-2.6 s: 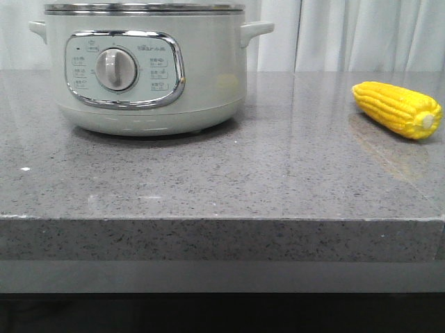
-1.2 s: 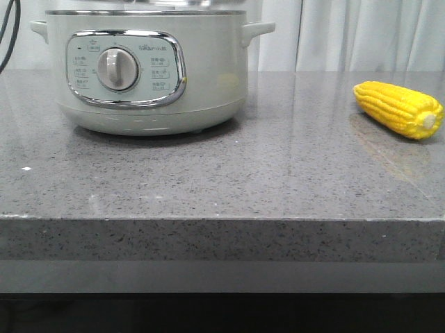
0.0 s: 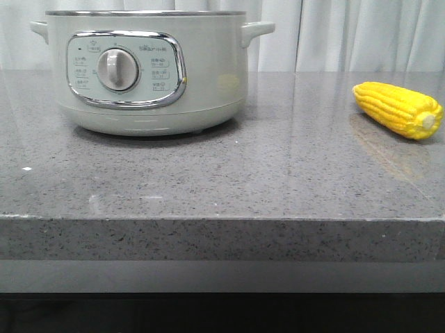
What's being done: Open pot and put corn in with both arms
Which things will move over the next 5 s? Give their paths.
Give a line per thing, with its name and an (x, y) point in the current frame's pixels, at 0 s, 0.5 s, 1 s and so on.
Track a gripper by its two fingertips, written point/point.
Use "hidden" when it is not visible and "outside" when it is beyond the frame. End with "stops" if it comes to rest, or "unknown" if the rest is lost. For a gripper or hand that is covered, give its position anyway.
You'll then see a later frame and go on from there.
yellow corn cob: (397, 110) (397, 110) (397, 110) (397, 110) (400, 109) (403, 99) (405, 93) hidden hidden (171, 1) (160, 10)
robot's right gripper: outside outside (432, 49)/outside (383, 87)/(431, 89) (380, 112)/(416, 112) (385, 111)/(414, 112) (392, 61)/(422, 61) outside outside outside (161, 20)/(186, 21)

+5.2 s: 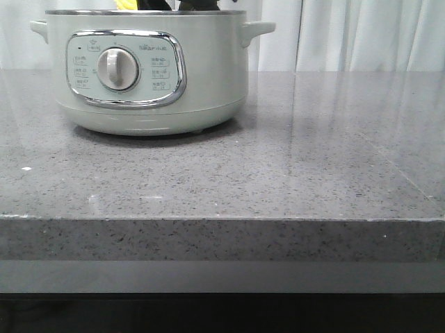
robot's right gripper: (164, 31)/(189, 32) (162, 17)/(194, 18) outside outside outside outside stops

